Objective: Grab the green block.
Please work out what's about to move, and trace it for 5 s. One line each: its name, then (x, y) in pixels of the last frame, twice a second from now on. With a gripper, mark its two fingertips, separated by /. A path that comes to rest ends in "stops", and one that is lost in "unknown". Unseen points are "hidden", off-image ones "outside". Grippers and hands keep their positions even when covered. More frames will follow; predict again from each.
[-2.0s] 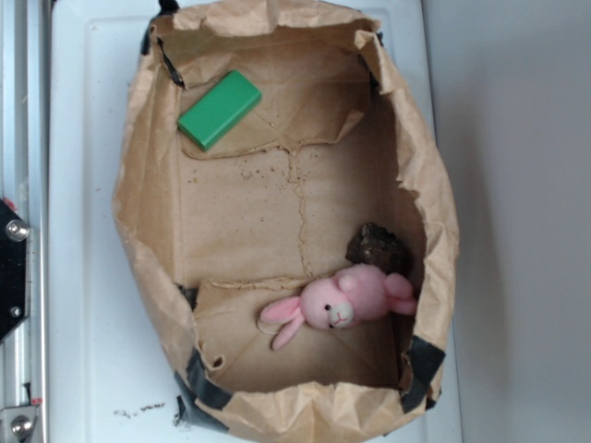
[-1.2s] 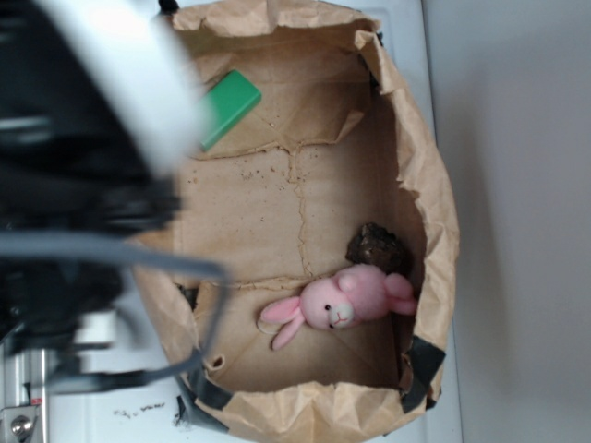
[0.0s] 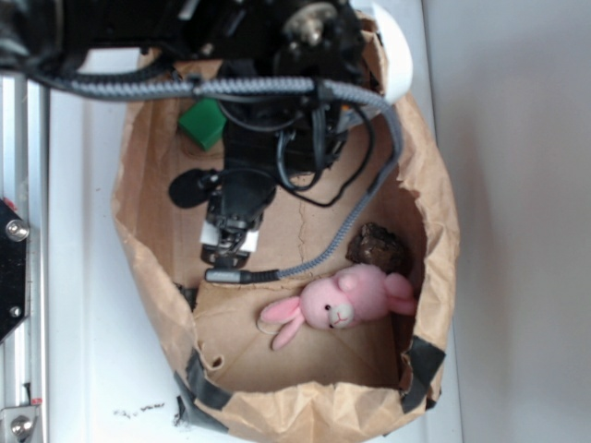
robot's right gripper: (277, 129)/(261, 219) (268, 124)/(259, 215) (287, 124)/(299, 204) (284, 138)/(317, 209) (259, 145)/(302, 217) (272, 124)/(321, 191) (262, 98)/(312, 164) (238, 112)/(294, 177) (245, 115)/(305, 176) (253, 105)/(313, 168) (257, 106)/(315, 169)

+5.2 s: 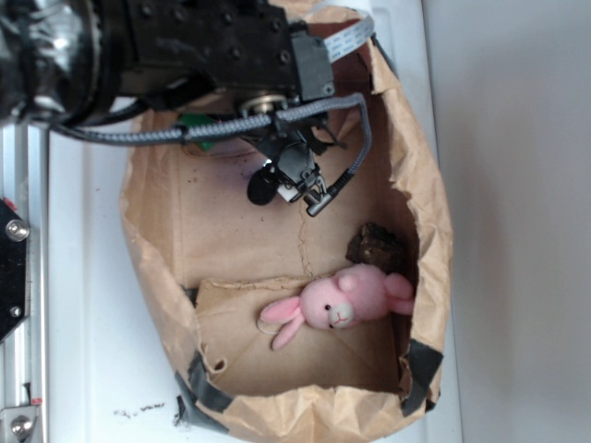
robot's right gripper: (260, 101)/(317, 164) (247, 86)/(303, 150) (234, 69)/(293, 130) (229, 63)/(289, 118) (230, 60)/(288, 117) (228, 60)/(286, 115) (212, 72)/(272, 126) (189, 57)/(253, 119) (180, 52)/(242, 117) (187, 56)/(247, 116) (210, 65)/(263, 124)

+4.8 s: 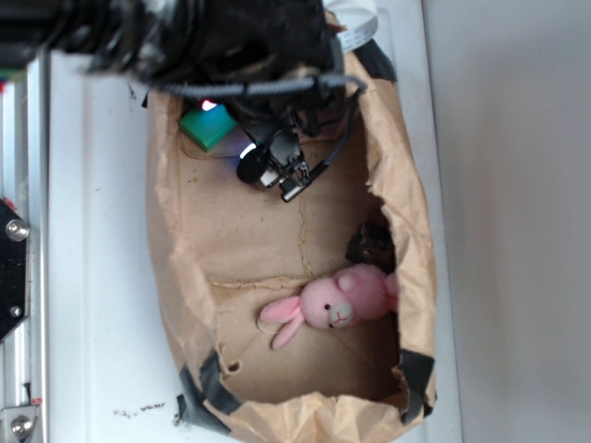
green block: (220, 109) (220, 110) (220, 110) (220, 111) (220, 112) (221, 114) (225, 117) (235, 126) (219, 130) (221, 130) hidden
robot's right gripper: (201, 59)/(258, 117) (216, 67)/(269, 127) (200, 55)/(259, 111) (168, 72)/(227, 128) (166, 65)/(227, 120) (172, 56)/(233, 107) (181, 63)/(234, 107) (190, 76)/(231, 111) (189, 84)/(225, 118) (212, 111)/(227, 133) (254, 172)/(265, 200)

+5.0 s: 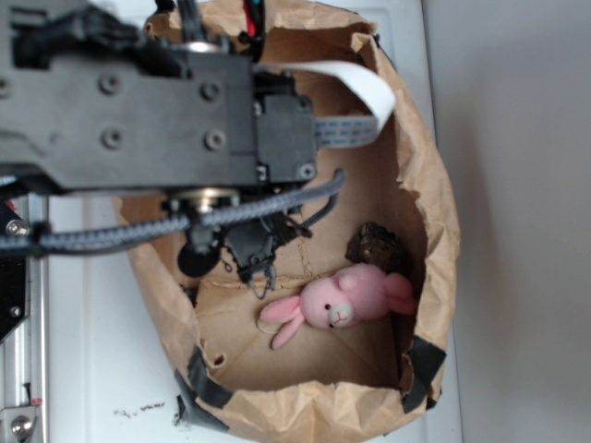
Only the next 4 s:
green block: hidden (221, 130) (221, 130) (221, 130) (221, 130) (221, 131) (224, 137) (225, 137) (230, 150)
robot's right gripper: (254, 172)/(265, 200) (268, 114)/(302, 175) (241, 87)/(284, 162) (222, 86)/(271, 152) (231, 71)/(281, 134) (238, 65)/(275, 134) (238, 83)/(268, 151) (241, 96)/(265, 147) (250, 115)/(279, 170)

